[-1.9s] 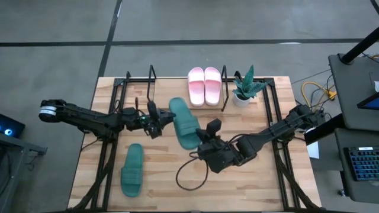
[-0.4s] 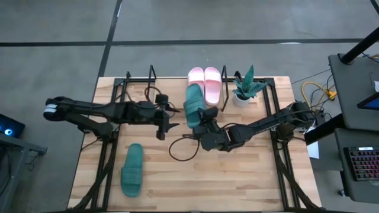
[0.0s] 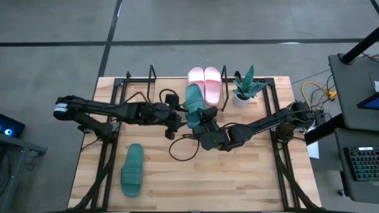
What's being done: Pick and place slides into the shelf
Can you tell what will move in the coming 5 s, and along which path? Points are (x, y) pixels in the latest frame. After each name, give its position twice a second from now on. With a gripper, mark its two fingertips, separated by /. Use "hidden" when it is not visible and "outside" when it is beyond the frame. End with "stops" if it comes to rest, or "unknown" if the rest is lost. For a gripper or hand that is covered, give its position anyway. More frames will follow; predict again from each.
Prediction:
green slide: (195, 106) (196, 105) (196, 104) (196, 104) (191, 99) (184, 93) (178, 89) (179, 90) (180, 91) stops
robot's left gripper: (188, 110)/(187, 121) (189, 104)/(189, 114) (188, 101)/(188, 110) (187, 100)/(187, 107) (187, 102)/(187, 102) (176, 94)/(176, 94) (171, 90)/(171, 90) (175, 91)/(175, 91) (175, 93)/(175, 93) (177, 94)/(177, 94) (180, 96)/(181, 98)
robot's right gripper: (198, 108)/(198, 108) (197, 109)/(197, 109) (195, 111)/(195, 111) (192, 111)/(192, 111) (192, 112)/(192, 111) (206, 107)/(206, 106) (214, 108)/(214, 107) (217, 109)/(218, 108) stops

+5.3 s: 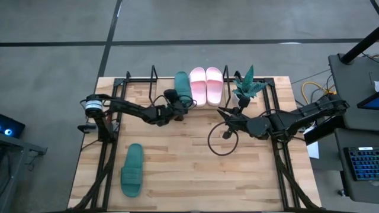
green slide: (132, 170) (132, 170) (132, 170) (132, 170) (132, 170) (132, 170) (132, 170) (131, 171) (130, 170) (144, 161) (158, 153)
robot's left gripper: (181, 95)/(183, 100) (180, 99)/(182, 107) (170, 125)/(171, 133) (143, 148)/(145, 154) (136, 160)/(138, 168) (136, 169)/(137, 175) (136, 171)/(136, 173) (133, 173)/(133, 173) (131, 170)/(131, 170) (143, 163)/(143, 163) (160, 151)/(160, 151)
robot's right gripper: (218, 109)/(218, 108) (218, 109)/(218, 108) (207, 129)/(207, 127) (201, 133)/(201, 132) (200, 133)/(201, 132) (200, 133)/(201, 132) (200, 133)/(201, 132) (200, 133)/(201, 132) (200, 135)/(200, 134) (199, 156)/(198, 152) (184, 155)/(181, 153)

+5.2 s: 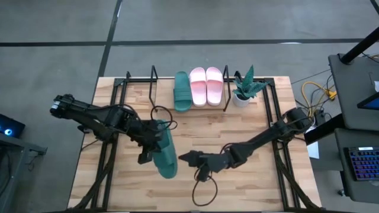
green slide: (164, 150) (166, 152) (168, 154) (171, 153) (174, 151) (174, 151) (177, 144) (177, 135) (178, 128) (178, 125) (179, 124)
robot's left gripper: (161, 151)/(161, 151) (162, 150)/(162, 150) (166, 154)/(166, 154) (173, 152)/(173, 152) (174, 151)/(174, 151) (176, 152)/(175, 153) (165, 141)/(160, 150) (166, 131)/(164, 141) (171, 127)/(170, 137) (171, 129)/(170, 139) (172, 122)/(173, 131)
robot's right gripper: (183, 158)/(179, 157) (184, 168)/(181, 169) (184, 170)/(180, 171) (184, 170)/(181, 171) (184, 168)/(181, 169) (183, 167)/(182, 167) (184, 162)/(183, 162) (180, 149)/(180, 149) (180, 145)/(179, 145) (179, 139)/(178, 138) (179, 140)/(178, 139)

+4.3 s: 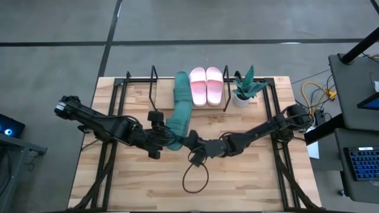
green slide: (178, 125) (179, 125) (179, 125) (179, 125) (173, 113) (167, 102) (164, 96) stops
robot's left gripper: (171, 129)/(170, 138) (172, 125)/(171, 135) (173, 123)/(173, 130) (173, 126)/(173, 126) (168, 112)/(168, 112) (165, 101)/(165, 101) (165, 98)/(165, 98) (163, 94)/(163, 94) (163, 100)/(163, 100) (167, 97)/(167, 97) (164, 96)/(164, 96)
robot's right gripper: (179, 142)/(178, 141) (179, 140)/(178, 139) (178, 143)/(177, 142) (178, 144)/(177, 143) (184, 140)/(183, 135) (198, 139)/(197, 131) (206, 138)/(206, 131) stops

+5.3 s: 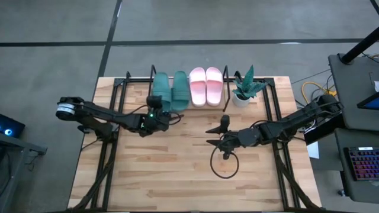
robot's left gripper: (161, 96)/(161, 96) (160, 98)/(160, 98) (159, 98)/(159, 98) (159, 95)/(159, 95) (158, 96)/(158, 96) (160, 100)/(160, 100) (159, 99)/(159, 99) (163, 101)/(163, 102) (164, 97)/(165, 104) (166, 98)/(167, 104) (166, 98)/(166, 98)

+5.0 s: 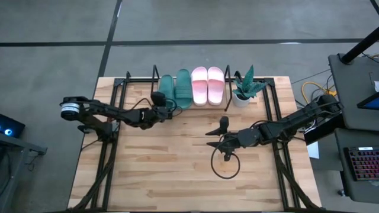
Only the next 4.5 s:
robot's left gripper: (166, 98)/(166, 98) (165, 99)/(165, 99) (168, 97)/(168, 98) (167, 96)/(167, 103) (171, 113)/(170, 121) (157, 115)/(157, 115) (149, 120)/(149, 120) stops
robot's right gripper: (207, 143)/(206, 135) (207, 143)/(206, 135) (207, 143)/(206, 135) (207, 143)/(206, 135) (206, 143)/(206, 135) (206, 143)/(206, 135) (206, 143)/(206, 135) (206, 145)/(205, 136) (203, 137)/(203, 132) (218, 120)/(218, 120)

